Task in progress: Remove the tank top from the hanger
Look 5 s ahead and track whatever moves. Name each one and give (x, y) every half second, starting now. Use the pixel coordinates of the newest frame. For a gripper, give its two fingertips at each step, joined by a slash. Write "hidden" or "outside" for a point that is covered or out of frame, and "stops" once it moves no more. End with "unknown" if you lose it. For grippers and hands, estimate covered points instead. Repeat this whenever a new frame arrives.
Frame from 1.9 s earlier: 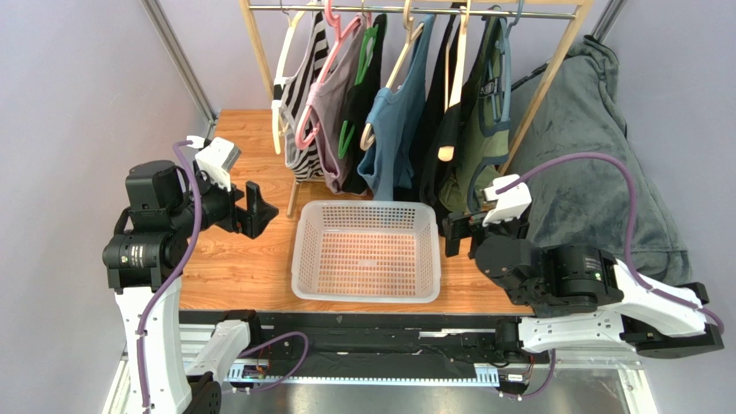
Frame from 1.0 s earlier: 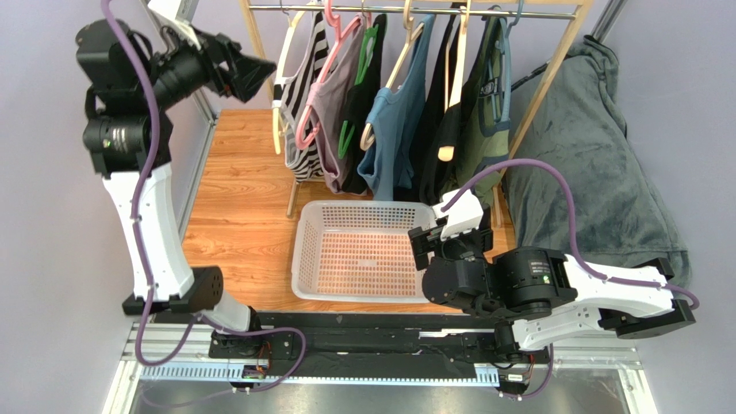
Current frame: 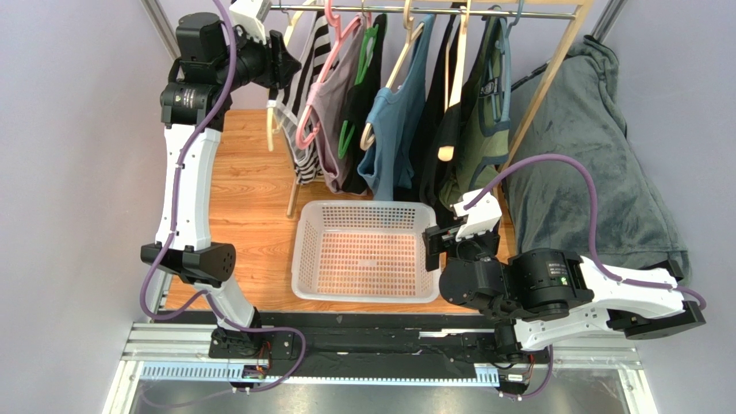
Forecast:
black and white striped tank top: (306, 106) (300, 106) (295, 108) (282, 149) (254, 143) (199, 168) (276, 239) (336, 206) (351, 175) (358, 174) (342, 225)
cream hanger with metal hook: (287, 67) (280, 64) (273, 67) (268, 111) (199, 94) (100, 108) (235, 146) (304, 130) (325, 92) (328, 111) (324, 180)
robot's left gripper: (282, 57)/(300, 64) (284, 56)/(289, 58) (271, 51)/(277, 53) (253, 99)/(259, 102) (202, 112)/(210, 116) (35, 198)/(52, 204) (164, 211)/(174, 221) (253, 153)/(257, 162) (269, 101)/(273, 110) (272, 108)/(276, 117) (287, 182)/(290, 189)
robot's right gripper: (424, 233)/(459, 226) (431, 233)/(453, 228) (439, 235)/(451, 232) (446, 233)/(458, 231) (450, 233)/(461, 231) (465, 232)/(475, 231) (468, 232)/(478, 231) (465, 230)/(475, 228) (455, 226)/(466, 225) (454, 225)/(465, 223) (409, 214)/(443, 205)

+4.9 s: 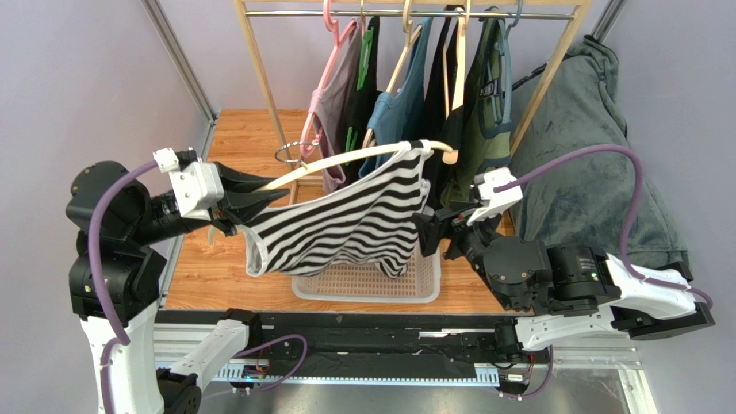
black and white striped tank top: (343, 223) (336, 244) stops
cream hanger with metal hook: (324, 178) (324, 197) (324, 201) (319, 203) (324, 207) (320, 208) stops
robot's left gripper: (287, 179)/(289, 186) (291, 197)/(294, 203) (291, 203)/(293, 209) (288, 205)/(291, 211) (290, 206)/(292, 213) (289, 211)/(292, 217) (286, 204)/(289, 210) stops
robot's right gripper: (413, 214)/(447, 206) (377, 208)/(409, 197) (383, 186)/(409, 181) (399, 181)/(401, 181) (411, 187)/(412, 186) (406, 188)/(428, 185) (395, 201)/(412, 199) (385, 198)/(395, 196) (396, 189)/(417, 186) (393, 187)/(405, 184) (399, 185)/(399, 185)

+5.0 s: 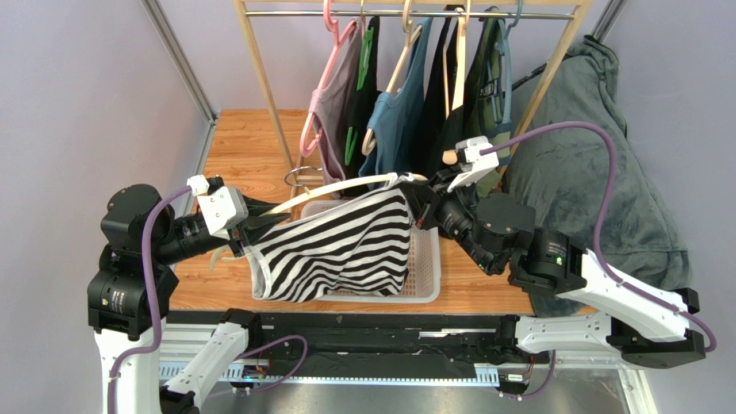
black and white striped tank top: (339, 246) (344, 243) (341, 247) (340, 251) (348, 250) (352, 244) (337, 253) (335, 260) stops
cream hanger with metal hook: (317, 206) (321, 205) (322, 202) (325, 197) (338, 174) (349, 158) (354, 170) (354, 218) (355, 242) (364, 248) (381, 237)
robot's left gripper: (287, 205)/(290, 211) (288, 205)/(291, 212) (288, 203)/(291, 210) (288, 197)/(291, 203) (283, 187)/(286, 194) (293, 181)/(296, 187) (301, 182)/(304, 187) (314, 215)/(315, 221) (320, 232)/(320, 238) (323, 240)/(323, 246) (319, 215)/(317, 257)
robot's right gripper: (403, 184)/(403, 184) (437, 176)/(437, 176) (439, 196)/(439, 196) (444, 208)/(444, 208) (451, 217)/(451, 217) (455, 207)/(455, 207) (430, 208)/(456, 203) (454, 219)/(473, 201) (387, 254)/(398, 230) (383, 260)/(392, 238) (383, 250)/(384, 248)

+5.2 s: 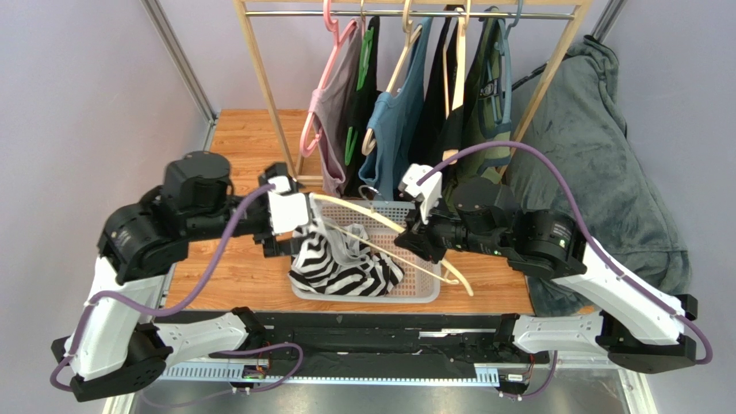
black and white striped tank top: (339, 260) (343, 246) (344, 245) (346, 242) (342, 235) (347, 241) (359, 256) (363, 260) stops
cream hanger with metal hook: (388, 233) (416, 225) (419, 225) (428, 227) (457, 235) (488, 237) (501, 236) (445, 262) (412, 267) (405, 264) (410, 253)
robot's left gripper: (306, 188)/(313, 235) (301, 184)/(316, 212) (333, 205)/(344, 239) (342, 219)/(342, 219) (320, 177)/(320, 177) (335, 181)/(335, 181) (366, 187)/(378, 226) (331, 187)/(340, 234) (330, 212)/(325, 261) (349, 234)/(340, 263) (349, 243)/(347, 248)
robot's right gripper: (396, 241)/(398, 239) (431, 236)/(433, 234) (437, 236)/(438, 234) (444, 237)/(445, 234) (468, 253)/(470, 251) (529, 253)/(530, 250) (524, 256)/(525, 253) (460, 270)/(461, 267) (435, 278)/(436, 275) (438, 275)/(439, 272) (447, 266)/(448, 263)

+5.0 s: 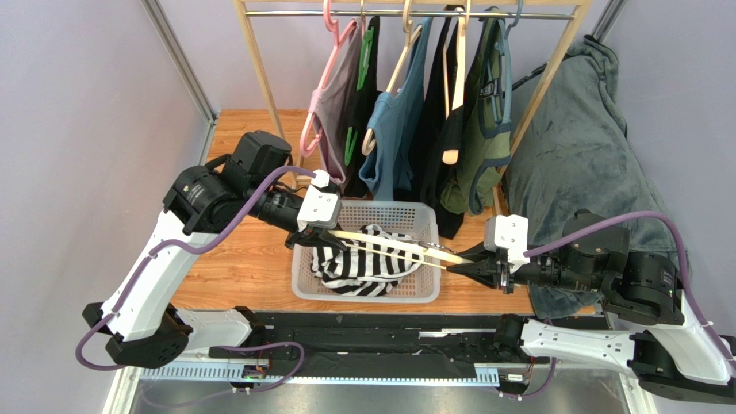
cream hanger with metal hook: (411, 253) (400, 253) (299, 219) (215, 138) (260, 134) (272, 92) (279, 77) (278, 72) (279, 72) (279, 73) (286, 75)
robot's left gripper: (348, 243)/(346, 248) (329, 250)/(327, 256) (218, 244)/(221, 251) (188, 209)/(194, 212) (240, 170)/(245, 172) (261, 120)/(266, 121) (262, 109)/(266, 110) (261, 102)/(266, 103) (260, 102)/(265, 103) (245, 114)/(280, 118) (224, 109)/(265, 126)
robot's right gripper: (446, 266)/(447, 262) (445, 262)/(459, 223) (482, 205)/(516, 173) (455, 197)/(488, 174) (465, 202)/(497, 183) (464, 215)/(494, 197) (456, 225)/(484, 207) (456, 227)/(481, 211) (452, 231)/(474, 215) (440, 231)/(472, 211) (438, 210)/(462, 199)

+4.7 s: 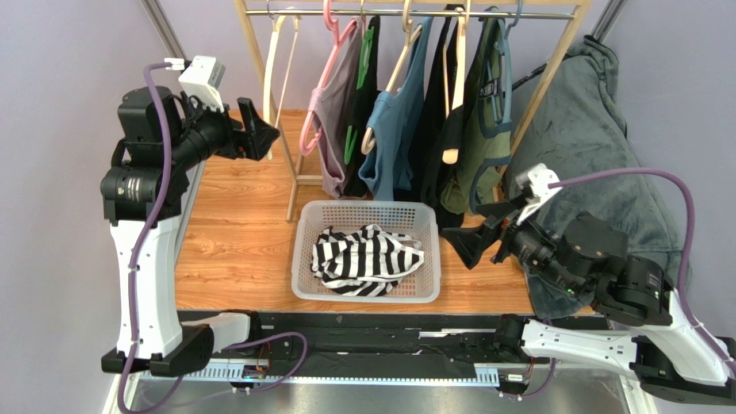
mauve tank top: (336, 114) (337, 114) (337, 114) (336, 114) (333, 113) (333, 113) (333, 110) (330, 107) (322, 114) (306, 118) (302, 141)
pink plastic hanger: (325, 80) (329, 80) (328, 80) (327, 80) (323, 78) (324, 78) (328, 74) (325, 68) (311, 75) (276, 73) (237, 82)
robot's left gripper: (241, 123)/(276, 130) (227, 94)/(268, 122) (294, 58)/(328, 92) (307, 68)/(342, 91) (302, 89)/(326, 104) (301, 86)/(327, 102) (318, 96)/(335, 106) (318, 95)/(321, 97) (295, 110)/(298, 112) (258, 127)/(261, 130) (178, 160)/(182, 166)
robot's right gripper: (442, 229)/(472, 210) (423, 206)/(451, 197) (436, 204)/(464, 199) (438, 210)/(465, 206) (440, 212)/(467, 209) (445, 213)/(471, 210) (450, 215)/(474, 212) (454, 214)/(468, 212) stops

